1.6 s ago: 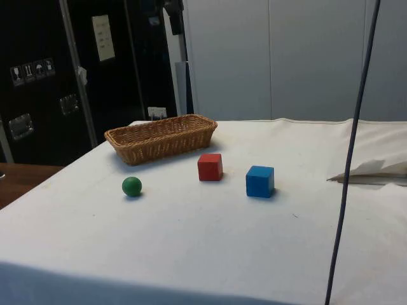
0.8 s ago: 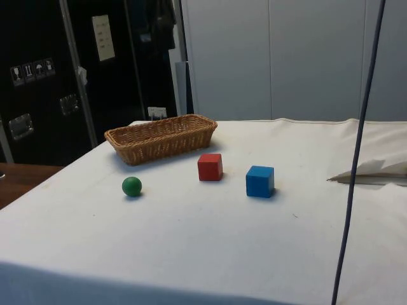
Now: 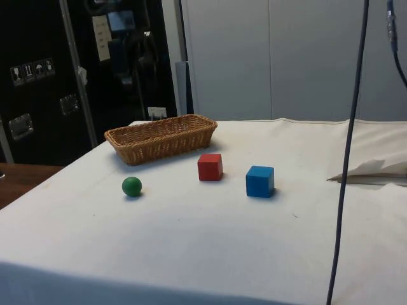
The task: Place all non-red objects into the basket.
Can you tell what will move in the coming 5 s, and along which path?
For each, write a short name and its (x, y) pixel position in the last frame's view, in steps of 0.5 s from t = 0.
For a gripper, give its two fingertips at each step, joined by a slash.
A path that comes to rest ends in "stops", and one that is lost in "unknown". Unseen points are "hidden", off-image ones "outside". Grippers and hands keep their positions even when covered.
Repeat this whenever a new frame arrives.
green ball: (132, 186) (132, 186) (132, 186) (132, 186) (132, 186) (132, 186) (131, 185) (131, 183) (129, 172) (122, 150) (114, 133)
robot gripper: (128, 92)/(150, 83) (124, 114)/(146, 102) (121, 136)/(143, 121) (118, 155)/(140, 139) (117, 171)/(139, 154) (119, 186)/(140, 168) (122, 194)/(140, 177) (123, 192)/(137, 178) (122, 181)/(134, 170) (115, 159)/(128, 149) (106, 141)/(119, 132)

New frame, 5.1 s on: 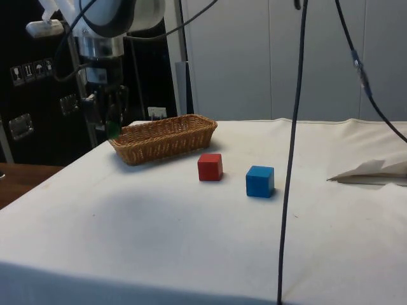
green ball: (112, 130) (116, 126) (122, 126) (130, 130) (138, 133) (140, 136) (141, 139) (145, 136) stops
robot gripper: (104, 138)/(118, 129) (108, 133)/(122, 124) (115, 133)/(128, 125) (123, 136)/(135, 128) (132, 140)/(143, 131) (133, 141)/(147, 131) (132, 138)/(150, 126) (132, 122)/(151, 111) (134, 105)/(155, 96) (142, 92)/(163, 85) (152, 86)/(174, 80)

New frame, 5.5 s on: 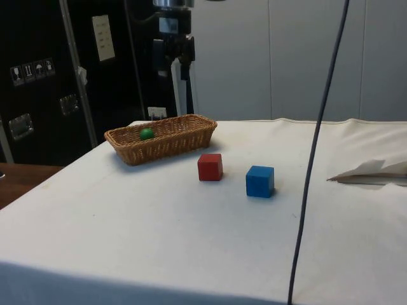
robot gripper: (164, 85)/(185, 79) (179, 86)/(198, 80) (193, 88)/(211, 81) (209, 95)/(225, 86) (224, 110)/(238, 100) (239, 126)/(252, 114) (250, 143)/(261, 130) (252, 160)/(264, 145) (254, 175)/(266, 158) (253, 188)/(265, 170) (250, 186)/(263, 168)

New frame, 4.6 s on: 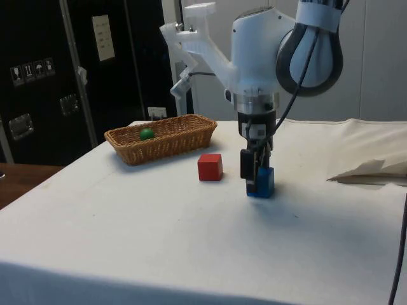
blue cube: (260, 182) (260, 182) (256, 174) (252, 166) (245, 157) (231, 140) (215, 124) (199, 117) (184, 112) (172, 111) (172, 119)
robot gripper: (252, 191)/(264, 172) (250, 184)/(263, 166) (248, 177)/(259, 160) (245, 169)/(256, 154) (240, 159)/(249, 146) (224, 142)/(235, 130) (207, 126)/(221, 114) (190, 119)/(204, 107) (175, 114)/(190, 103) (163, 113)/(178, 101) (163, 121)/(179, 109)

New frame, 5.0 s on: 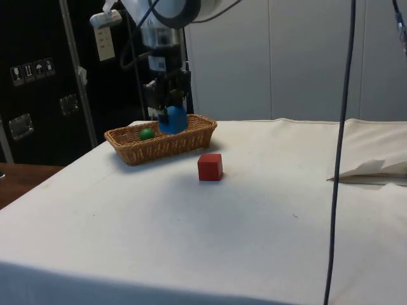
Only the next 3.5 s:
blue cube: (172, 119) (172, 119) (171, 118) (170, 119) (169, 122) (172, 128) (173, 132) (174, 132)
robot gripper: (163, 121)/(179, 109) (162, 121)/(178, 109) (161, 120)/(177, 109) (160, 121)/(176, 110) (160, 123)/(175, 113) (162, 128)/(179, 119) (159, 129)/(184, 119) (155, 121)/(184, 110)

